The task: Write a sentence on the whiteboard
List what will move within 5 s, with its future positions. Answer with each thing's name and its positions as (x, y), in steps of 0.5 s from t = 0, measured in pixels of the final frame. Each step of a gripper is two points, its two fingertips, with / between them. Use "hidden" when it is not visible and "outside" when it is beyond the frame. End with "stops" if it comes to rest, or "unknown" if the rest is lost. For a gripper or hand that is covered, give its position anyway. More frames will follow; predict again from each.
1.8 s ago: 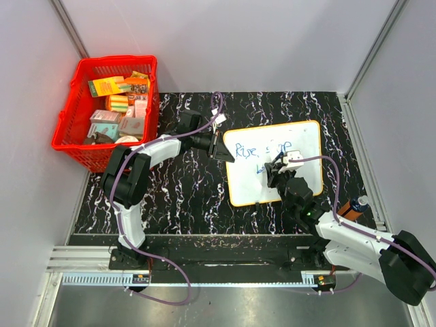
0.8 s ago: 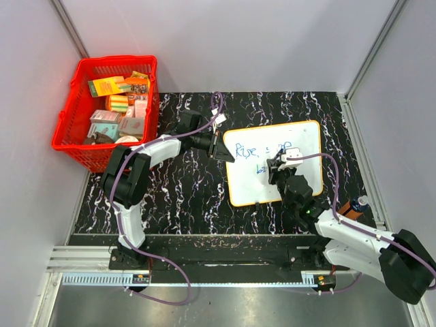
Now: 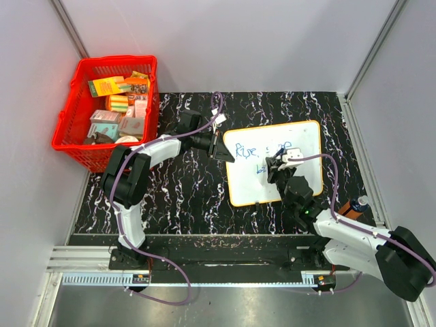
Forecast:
blue-capped marker: (275, 158) (275, 159) (275, 159) (276, 161) (276, 162) (276, 160) (276, 157) (277, 155) (278, 152) (273, 143) (295, 152)
robot's right gripper: (269, 157)/(269, 157) (269, 159)/(269, 159) (269, 159)/(269, 159) (268, 160)/(269, 160) (269, 163)/(270, 163) (269, 162)/(269, 162) (269, 157)/(269, 157) (271, 156)/(272, 156) (273, 152)/(273, 152) (266, 140)/(266, 140) (287, 150)/(287, 150)

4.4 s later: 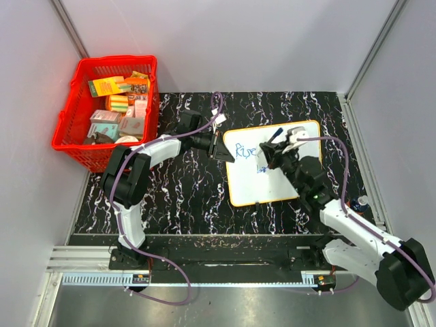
yellow-framed whiteboard: (274, 163) (274, 163) (274, 163) (274, 163) (274, 163) (274, 163) (272, 163) (271, 163) (266, 161) (261, 159) (260, 159)
blue-capped marker: (270, 142) (292, 151) (298, 160) (286, 163) (281, 165) (278, 166) (285, 161) (285, 160) (280, 161) (276, 162) (271, 161)
robot's left gripper: (234, 161)/(234, 161) (234, 161)/(234, 161) (234, 161)/(234, 161) (234, 161)/(234, 161) (234, 161)/(234, 161) (234, 161)/(234, 161) (230, 161)/(231, 161) (229, 158)/(230, 159) (222, 158)/(223, 158) (218, 157)/(219, 158) (217, 157)/(218, 158)
robot's right gripper: (262, 143)/(263, 143) (287, 146)/(287, 146) (287, 160)/(287, 160) (277, 164)/(277, 164) (274, 164)/(274, 164) (273, 163)/(273, 163) (280, 157)/(280, 157) (279, 157)/(279, 157) (277, 157)/(278, 157) (269, 159)/(269, 159) (261, 159)/(261, 159)

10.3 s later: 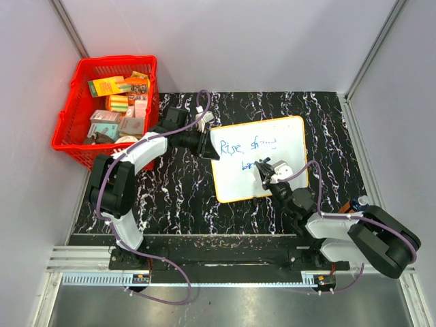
yellow-framed whiteboard: (260, 159) (260, 159) (260, 159) (256, 147) (253, 140) (253, 140) (252, 139) stops
blue-capped marker: (262, 163) (265, 163) (262, 165) (260, 163) (260, 149) (269, 125) (262, 141) (266, 143) (278, 138) (301, 128) (305, 124)
robot's left gripper: (216, 156)/(218, 157) (216, 156)/(218, 157) (216, 156)/(218, 157) (212, 145)/(214, 146) (210, 140)/(213, 141) (209, 139)/(212, 140) (200, 142)/(200, 142) (190, 141)/(203, 147) (196, 141)/(209, 141) (197, 140)/(210, 138) (199, 149)/(215, 151)
robot's right gripper: (258, 161)/(258, 160) (260, 160)/(260, 159) (258, 163)/(259, 163) (259, 162)/(259, 162) (255, 149)/(255, 148) (261, 122)/(262, 122) (255, 143)/(255, 143) (260, 143)/(260, 143) (271, 138)/(271, 138) (295, 123)/(296, 123) (298, 114)/(298, 114)

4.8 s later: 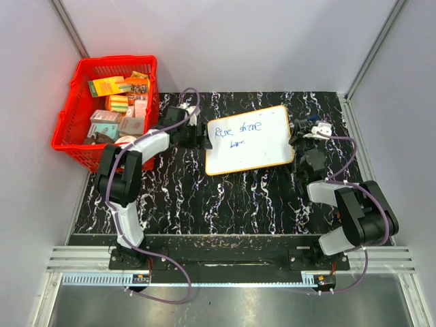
yellow-framed whiteboard: (249, 140) (249, 139) (250, 139) (250, 139) (251, 140) (255, 140) (258, 134) (260, 133) (259, 138) stops
blue-capped marker: (305, 124) (305, 125) (305, 126) (305, 128) (306, 130) (310, 132) (312, 134) (310, 126) (289, 131) (271, 138) (269, 133)
robot's left gripper: (196, 146)/(211, 147) (196, 148)/(213, 151) (192, 147)/(209, 150) (198, 150)/(213, 150) (208, 148)/(219, 146) (217, 146)/(220, 145) (226, 127)/(226, 127) (225, 131)/(225, 131) (221, 144)/(221, 144) stops
robot's right gripper: (299, 119)/(299, 119) (294, 104)/(295, 104) (298, 107)/(299, 107) (308, 121)/(308, 121) (310, 123)/(310, 123) (315, 126)/(316, 126) (319, 130)/(319, 130) (312, 118)/(312, 118) (277, 137)/(277, 137) (263, 139)/(263, 139) (261, 132)/(262, 132)

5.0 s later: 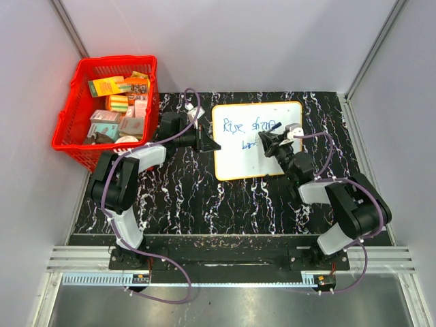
robot's right gripper: (261, 132)/(261, 131) (261, 132)/(261, 132) (260, 135)/(261, 135) (259, 135)/(259, 135) (262, 133)/(262, 133) (260, 137)/(260, 137) (264, 138)/(264, 138) (263, 131)/(263, 131) (264, 134)/(264, 134) (268, 134)/(269, 134) (270, 136)/(270, 136)

